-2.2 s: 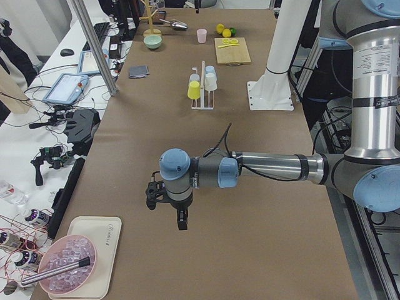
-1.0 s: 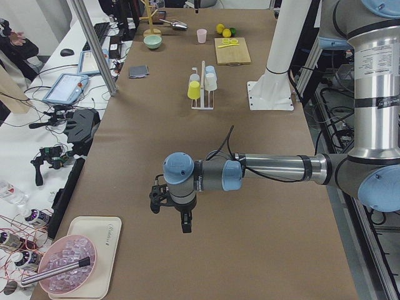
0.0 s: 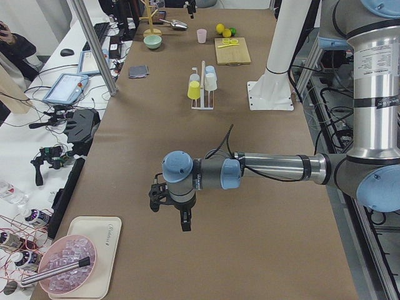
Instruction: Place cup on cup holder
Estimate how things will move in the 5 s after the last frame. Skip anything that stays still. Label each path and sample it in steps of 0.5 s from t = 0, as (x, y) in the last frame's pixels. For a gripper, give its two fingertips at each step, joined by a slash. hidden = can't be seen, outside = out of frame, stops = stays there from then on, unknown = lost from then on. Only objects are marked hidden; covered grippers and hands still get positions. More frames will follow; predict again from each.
robot's left gripper: (188, 227)/(187, 204) (173, 214)/(173, 193) (155, 189)/(159, 171) (155, 171)/(162, 155) (163, 165)/(169, 150) (174, 173)/(179, 158) (176, 175)/(181, 160) (180, 178)/(183, 162) (183, 180)/(186, 165) stops
robot's right gripper: (192, 18)/(194, 12) (192, 24)/(193, 18) (190, 28)/(190, 23) (189, 31)/(188, 26) (188, 34)/(188, 29) (191, 35)/(191, 29) (194, 37)/(193, 31) (197, 38)/(197, 32) (200, 39)/(199, 33) (202, 40)/(201, 34) (203, 41)/(203, 35)

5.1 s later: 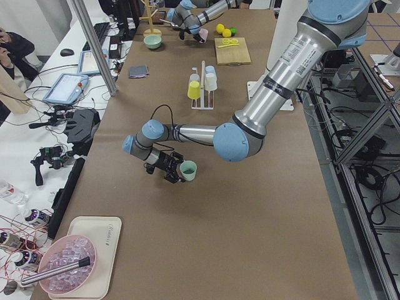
green cup: (188, 171) (189, 171) (188, 168) (187, 160) (183, 154) (174, 152) (169, 150) (168, 149) (169, 150) (170, 152) (170, 154)
pink cup: (202, 36) (202, 34) (200, 33) (195, 30) (192, 29) (190, 30) (187, 27) (183, 21) (183, 22) (185, 28) (187, 34)
robot's left gripper: (185, 181)/(188, 167) (187, 180)/(190, 167) (189, 179)/(191, 168) (192, 170)/(194, 159) (181, 162)/(184, 150) (169, 161)/(175, 150) (164, 160)/(171, 149) (163, 159)/(170, 148) (163, 159)/(170, 148) (164, 162)/(172, 151) (165, 164)/(172, 153)
robot's right gripper: (204, 41)/(203, 35) (204, 41)/(204, 36) (200, 37)/(199, 33) (194, 33)/(194, 30) (192, 34)/(192, 33) (190, 34)/(189, 35) (187, 30)/(185, 34) (183, 22)/(181, 29) (183, 11)/(179, 21) (188, 18)/(181, 27) (191, 31)/(182, 36)

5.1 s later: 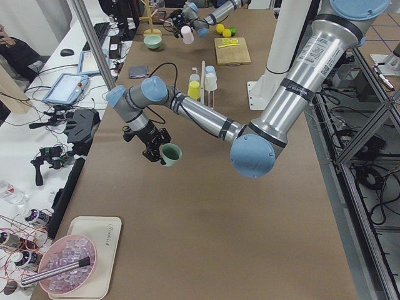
green cup: (171, 154) (172, 157) (174, 159) (174, 159) (174, 159) (174, 159) (174, 159) (174, 158) (173, 156) (172, 153) (169, 143)
pink cup: (187, 35) (186, 41) (185, 47) (186, 54) (191, 60) (193, 62) (196, 64) (196, 67) (196, 71) stops
robot's left gripper: (165, 164)/(172, 153) (165, 167)/(173, 155) (168, 169)/(175, 158) (168, 169)/(175, 158) (168, 169)/(175, 158) (168, 169)/(175, 158) (168, 169)/(175, 158) (168, 169)/(175, 158) (167, 169)/(175, 158) (167, 163)/(175, 152) (160, 149)/(171, 141)
robot's right gripper: (191, 31)/(182, 36) (191, 37)/(181, 41) (191, 43)/(181, 47) (193, 52)/(183, 55) (197, 57)/(187, 60) (201, 60)/(191, 64) (203, 63)/(193, 66) (203, 62)/(192, 66) (199, 57)/(186, 62) (194, 52)/(182, 59) (189, 41)/(182, 53)

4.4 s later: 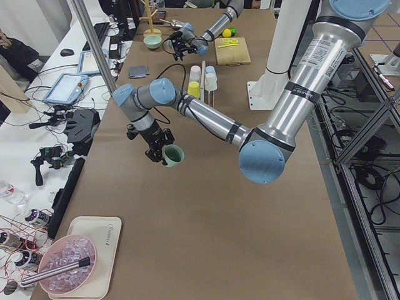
green cup: (173, 155) (169, 145) (168, 130) (171, 105) (174, 81) (185, 73) (196, 68) (204, 66) (206, 67) (208, 69) (210, 71)
robot's left gripper: (167, 165)/(174, 154) (163, 152)/(173, 143) (157, 134)/(167, 127) (159, 106)/(168, 98) (167, 84)/(177, 77) (181, 67)/(190, 61) (190, 65)/(199, 60) (199, 67)/(208, 62) (202, 70)/(210, 65) (202, 70)/(210, 66) (204, 72)/(212, 68)
robot's right gripper: (195, 53)/(183, 59) (190, 43)/(182, 55) (185, 33)/(183, 46) (185, 29)/(187, 38) (191, 34)/(193, 37) (193, 34)/(192, 33) (192, 31)/(189, 27) (197, 28)/(195, 24) (199, 21)/(200, 16) (201, 17)/(203, 12) (200, 15)/(203, 10)

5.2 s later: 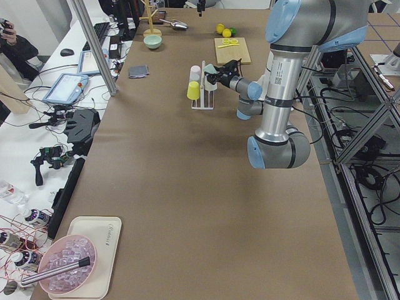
green cup: (211, 71) (211, 74) (211, 76) (212, 78) (212, 82) (211, 87) (211, 90) (211, 90) hidden hidden (211, 90)
robot's left gripper: (204, 73)/(212, 68) (204, 74)/(212, 69) (204, 75)/(212, 70) (205, 77)/(213, 72) (206, 77)/(214, 72) (207, 80)/(217, 73) (205, 79)/(216, 71) (192, 65)/(204, 59) (161, 73)/(174, 70) (142, 106)/(156, 100) (160, 148)/(170, 136)

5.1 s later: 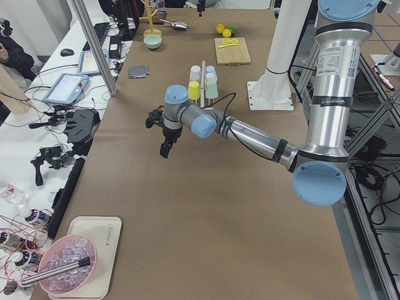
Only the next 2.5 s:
robot's left gripper: (164, 156)/(173, 142) (187, 207)/(187, 188) (198, 226)/(192, 204) (201, 222)/(193, 201) (200, 216)/(192, 195) (202, 217)/(193, 196)

